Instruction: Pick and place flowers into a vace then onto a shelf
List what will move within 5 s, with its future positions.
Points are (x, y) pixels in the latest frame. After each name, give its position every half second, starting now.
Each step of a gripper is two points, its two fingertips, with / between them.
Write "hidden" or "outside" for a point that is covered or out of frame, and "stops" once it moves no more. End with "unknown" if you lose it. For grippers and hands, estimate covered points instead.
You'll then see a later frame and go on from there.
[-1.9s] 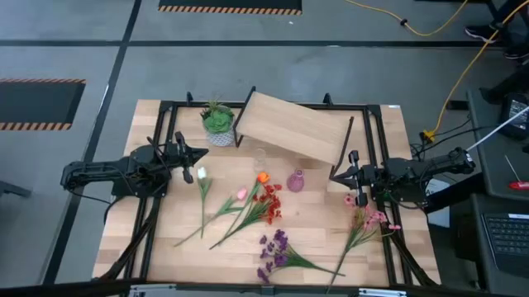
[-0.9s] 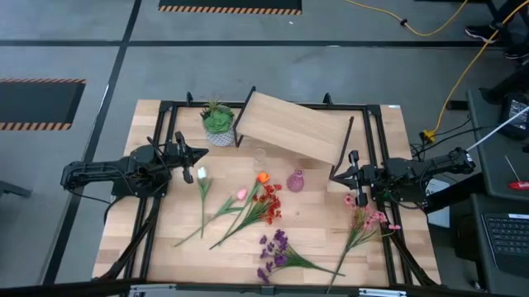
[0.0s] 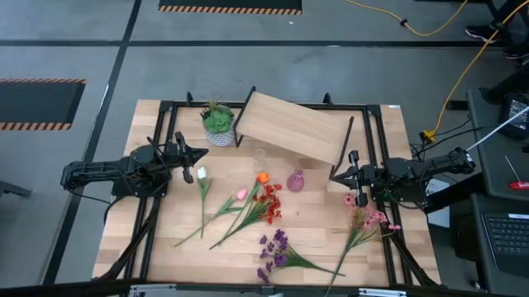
robot's left gripper: (209, 151)/(209, 151) (209, 151)/(209, 151) (209, 151)/(209, 151) (209, 151)/(209, 151) (210, 152)/(210, 152) (220, 161)/(220, 161) (217, 168)/(217, 168) (216, 188)/(216, 188) (210, 202)/(210, 202) (211, 207)/(211, 208) (213, 203)/(214, 206)
robot's right gripper: (332, 180)/(332, 179) (332, 180)/(332, 179) (332, 180)/(332, 179) (334, 176)/(334, 176) (328, 164)/(328, 164) (314, 163)/(315, 163) (310, 173)/(310, 173) (305, 183)/(305, 182) stops

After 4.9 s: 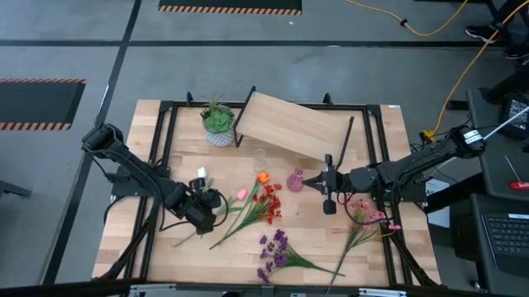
pink tulip: (222, 211) (222, 211) (222, 211) (222, 211) (222, 211) (220, 209) (218, 207) (219, 205) (221, 199) (226, 178) (235, 160)
robot's left gripper: (212, 206)/(213, 207) (214, 197)/(216, 206) (216, 205)/(219, 216) (214, 208)/(217, 219) (214, 212)/(216, 218) (210, 215)/(210, 215) (208, 207)/(208, 207) (212, 210)/(212, 210) (215, 203)/(215, 203) (219, 181)/(219, 181) (238, 161)/(238, 161)

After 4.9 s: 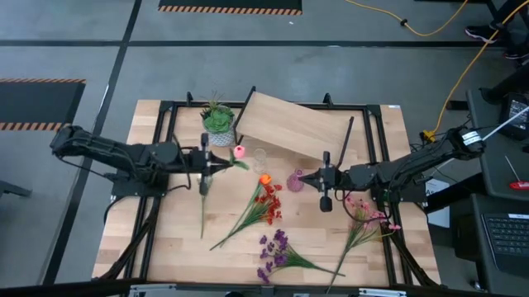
pink tulip: (234, 163) (240, 148) (248, 135) (256, 136) (264, 137) (265, 139) (261, 140) (259, 142) (260, 145) (268, 152) (270, 158)
robot's left gripper: (234, 164)/(234, 164) (246, 145)/(246, 145) (254, 141)/(254, 141) (260, 141)/(260, 141) (265, 144)/(265, 145) (268, 147)/(268, 147) (260, 148)/(260, 148) (261, 150)/(261, 151) (261, 151)/(261, 155) (260, 147)/(262, 156) (253, 145)/(255, 155)

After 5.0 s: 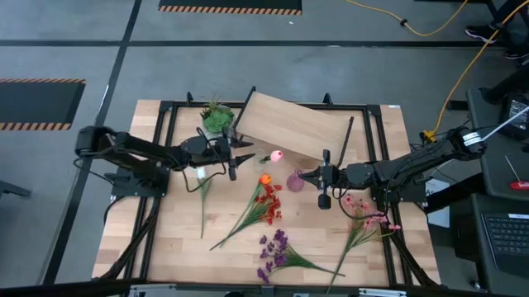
pink flower bunch: (361, 229) (361, 229) (361, 229) (361, 229) (361, 229) (361, 229) (361, 229) (361, 229) (361, 229) (359, 229) (346, 224)
robot's left gripper: (253, 145)/(255, 155) (238, 167)/(238, 168) (233, 180)/(233, 180) (231, 185)/(231, 186) stops
robot's right gripper: (299, 177)/(299, 177) (298, 187)/(298, 187) (289, 221)/(289, 221) (308, 229)/(308, 229) (332, 235)/(333, 235) (335, 246)/(340, 245) (340, 251)/(349, 250) (344, 253)/(354, 252) (344, 252)/(353, 251) (342, 249)/(348, 248) (343, 249)/(344, 249)

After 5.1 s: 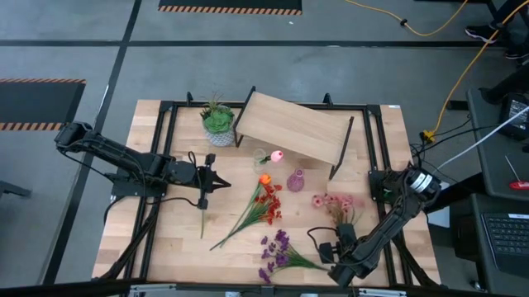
pink flower bunch: (343, 223) (334, 214) (325, 204) (323, 202) (308, 205) (279, 213) (274, 197) (271, 185) (273, 181) stops
robot's left gripper: (231, 186)/(231, 186) (231, 185)/(231, 186) (231, 185)/(231, 186) (236, 176)/(236, 181) (241, 182)/(238, 194) (245, 194)/(241, 206) (248, 185)/(246, 198) (258, 180)/(257, 192) (266, 182)/(264, 195) (272, 182)/(269, 195) (272, 181)/(269, 194)
robot's right gripper: (344, 248)/(344, 248) (339, 240)/(339, 240) (335, 233)/(335, 233) (327, 224)/(327, 224) (315, 226)/(315, 226) (295, 223)/(295, 223) (282, 206)/(282, 206) (272, 195)/(272, 195) (270, 193)/(270, 193) stops

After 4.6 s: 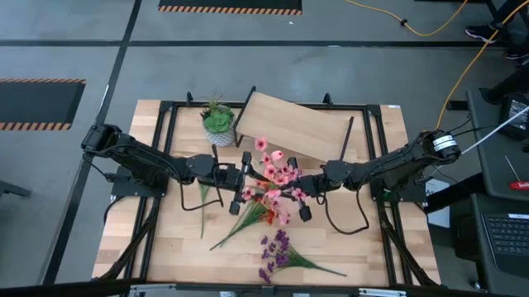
pink flower bunch: (274, 181) (274, 179) (273, 177) (272, 174) (271, 172) (266, 168) (250, 155) (241, 144) (239, 130) (237, 121) (241, 124)
robot's left gripper: (271, 182)/(269, 195) (272, 180)/(269, 192) (273, 174)/(271, 187) (273, 174)/(271, 185) (271, 181)/(271, 183) (269, 181)/(268, 182) (253, 171)/(253, 171) (243, 161)/(243, 162) (250, 143)/(250, 143) stops
robot's right gripper: (270, 194)/(270, 194) (270, 191)/(270, 191) (269, 186)/(269, 186) (268, 183)/(268, 183) stops

